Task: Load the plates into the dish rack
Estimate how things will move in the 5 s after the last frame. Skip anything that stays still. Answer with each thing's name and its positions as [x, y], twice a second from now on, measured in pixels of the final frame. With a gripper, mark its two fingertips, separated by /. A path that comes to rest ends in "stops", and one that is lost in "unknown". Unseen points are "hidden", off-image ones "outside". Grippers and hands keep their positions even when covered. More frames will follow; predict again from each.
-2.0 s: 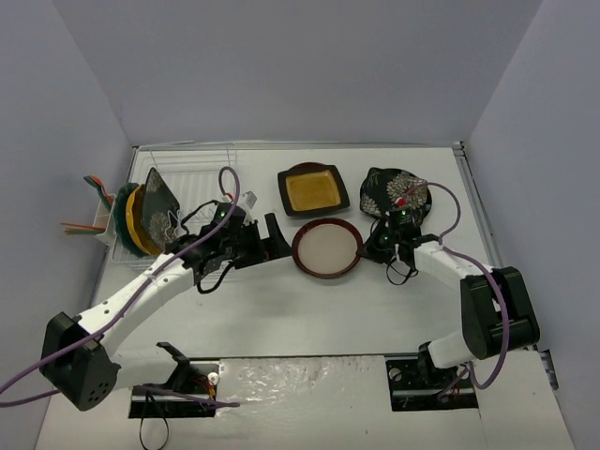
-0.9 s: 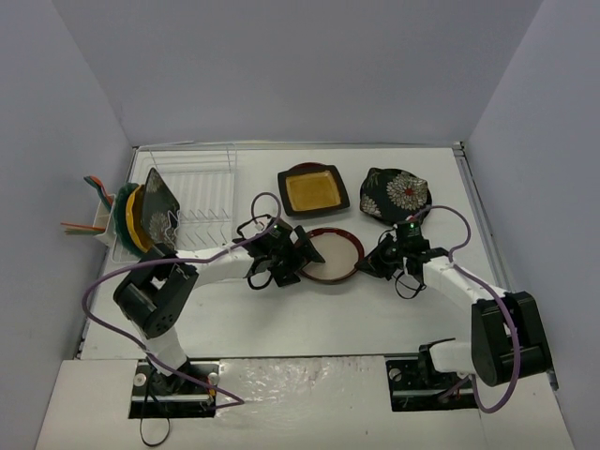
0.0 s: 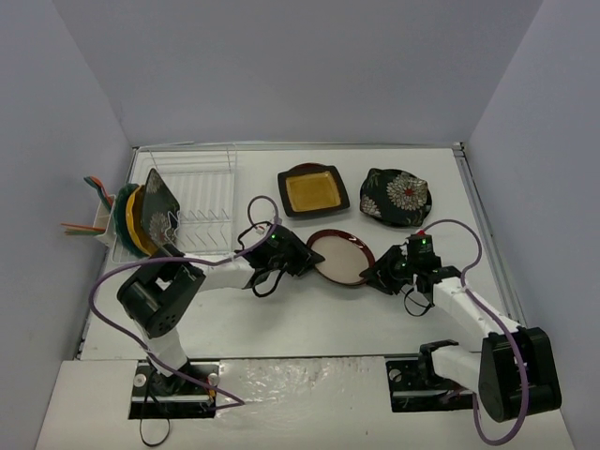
red-rimmed round plate: [340, 257] [326, 254] [273, 217] [173, 185] [173, 199] [175, 211] [175, 214] [171, 219] stops
robot's left gripper: [320, 262]/[322, 259] [311, 258]/[313, 256] [243, 199]/[247, 199] [151, 178]/[156, 179] [159, 182]/[163, 183] [164, 199]/[168, 200] [163, 202]/[167, 203] [151, 204]/[161, 205] [147, 201]/[173, 201] [136, 197]/[173, 192] [156, 227]/[190, 220]
robot's right gripper: [363, 275]/[367, 280] [366, 235]/[387, 253] [375, 225]/[401, 239] [375, 228]/[402, 239] [373, 232]/[401, 241] [374, 232]/[401, 242] [373, 236]/[400, 245] [372, 238]/[399, 248] [374, 238]/[401, 248] [385, 222]/[413, 238] [408, 217]/[429, 237]

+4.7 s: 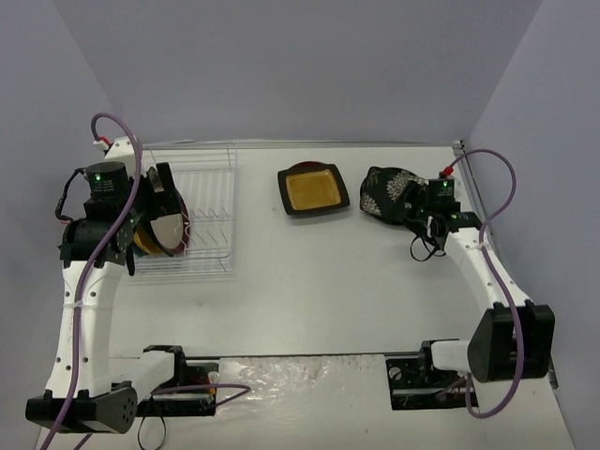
black floral square plate: [394, 197] [394, 197] [394, 197] [394, 198] [395, 200] [398, 202] [400, 202] [368, 188] [337, 175] [332, 179] [319, 188]
robot's left gripper: [140, 203]/[177, 197] [159, 232]/[193, 225] [161, 232]/[194, 226] [164, 236]/[197, 229] [166, 236]/[199, 229] [172, 236]/[203, 229] [187, 229]/[214, 218] [233, 218]/[255, 207] [279, 199]/[299, 186] [298, 189]/[313, 177] [311, 179]/[312, 178]
robot's right gripper: [391, 215]/[417, 233] [412, 216]/[431, 235] [407, 214]/[419, 228] [413, 219]/[415, 223] [414, 224]/[415, 227] [418, 222]/[419, 223] [423, 217]/[423, 218] [409, 197]/[410, 198] [369, 193]/[369, 194] [364, 198]/[365, 199] [364, 202]/[364, 203]

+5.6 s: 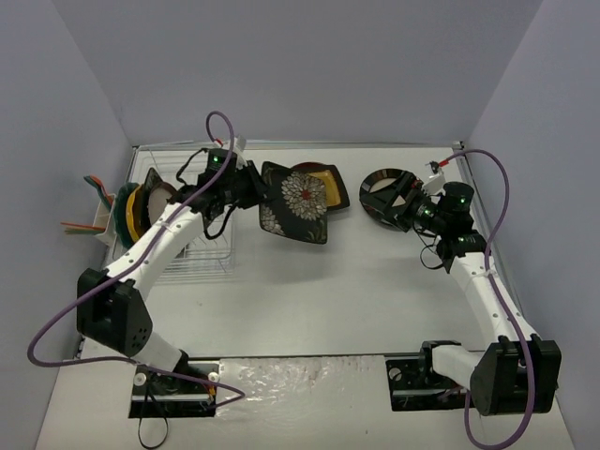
black floral square plate: [293, 202] [246, 197] [195, 192] [177, 199] [182, 210] stops
robot's left gripper: [272, 195]/[273, 194] [176, 167]/[178, 167] [162, 181]/[164, 182] [165, 190]/[167, 190] [169, 195]/[173, 196] [154, 190]/[177, 193] [146, 203]/[184, 197] [181, 215]/[214, 209] [188, 226]/[219, 218] stops
robot's right gripper: [362, 200]/[377, 212] [364, 205]/[381, 216] [364, 206]/[382, 217] [364, 207]/[382, 217] [365, 210]/[383, 222] [378, 207]/[398, 222] [404, 207]/[426, 227] [372, 191]/[391, 207] [337, 192]/[354, 203] [334, 199]/[343, 205] [336, 198]/[338, 200]

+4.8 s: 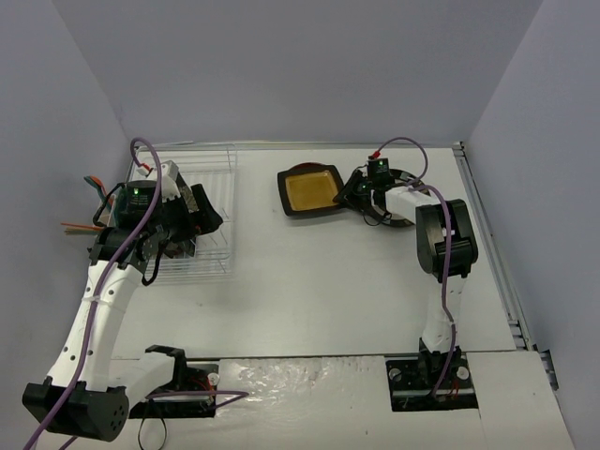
black-rimmed yellow square plate: [312, 190] [313, 189] [322, 192] [319, 180] [309, 176] [306, 185] [306, 186] [301, 186] [281, 197] [203, 175] [183, 195]
robot's left gripper: [190, 228]/[221, 220] [195, 229]/[225, 220] [208, 224]/[234, 213] [235, 215]/[257, 200] [266, 198]/[286, 182] [278, 183]/[289, 172] [284, 188]/[295, 176] [289, 186]/[290, 185] [268, 197]/[270, 196] [185, 168]/[188, 168] [166, 184]/[169, 185]
robot's right gripper: [337, 201]/[341, 203] [337, 200]/[339, 201] [345, 202]/[345, 203] [346, 188]/[347, 189] [337, 192]/[337, 193] [335, 201]/[336, 202] [335, 201]/[336, 202] [336, 201]/[336, 201] [333, 202]/[348, 213] [339, 210]/[359, 218] [340, 214]/[360, 222]

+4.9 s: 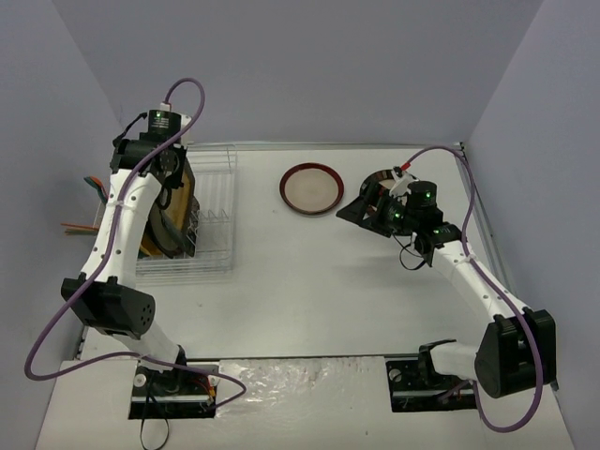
black-rimmed yellow square plate: [182, 192] [187, 205] [192, 211] stops
round plate with dark striped rim: [395, 198] [395, 198] [395, 198] [395, 198] [395, 198] [395, 198] [392, 196] [390, 191] [391, 183] [361, 178] [337, 180]
robot's left gripper: [166, 181]/[169, 182] [174, 195]/[176, 196] [182, 204]/[185, 204] [171, 191]/[195, 194] [162, 189]/[199, 189] [177, 215]/[211, 213] [187, 219]/[219, 217] [200, 214]/[229, 209] [224, 205]/[247, 193] [272, 192]/[292, 178] [297, 194]/[313, 182]
robot's right gripper: [340, 213]/[360, 222] [341, 215]/[361, 224] [342, 217]/[362, 225] [354, 213]/[375, 224] [402, 210]/[421, 231] [412, 210]/[424, 227] [412, 203]/[417, 211] [415, 210]/[415, 210] [420, 196]/[420, 196] [381, 187]/[381, 188] [367, 186]/[367, 186]

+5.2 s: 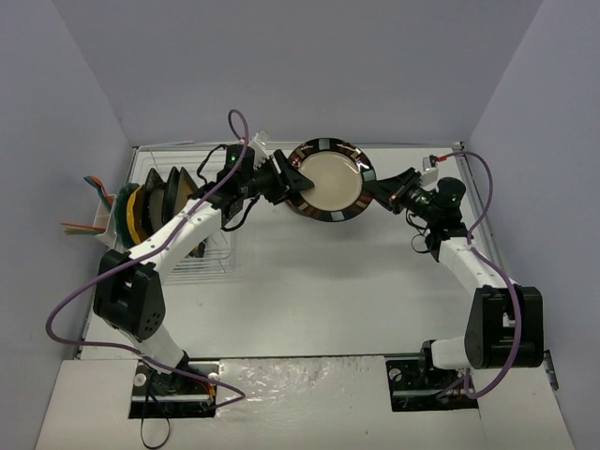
round plate with dark striped rim: [329, 180] [317, 184] [269, 194] [215, 191] [194, 199] [199, 212] stops
robot's left gripper: [303, 191]/[312, 185] [306, 190]/[308, 189] [273, 203]/[275, 202] [185, 182]/[188, 182] [182, 195]/[186, 195] [192, 207]/[196, 208] [182, 200]/[198, 201] [171, 183]/[204, 183] [165, 222]/[201, 219] [169, 235]/[205, 231] [198, 237]/[229, 231]
robot's right gripper: [364, 186]/[364, 186] [358, 189]/[361, 197] [358, 201]/[373, 213] [359, 208]/[376, 220] [359, 209]/[376, 220] [359, 210]/[377, 221] [359, 213]/[377, 225] [352, 197]/[372, 210] [331, 195]/[347, 204] [336, 194]/[339, 196] [349, 207]/[349, 207]

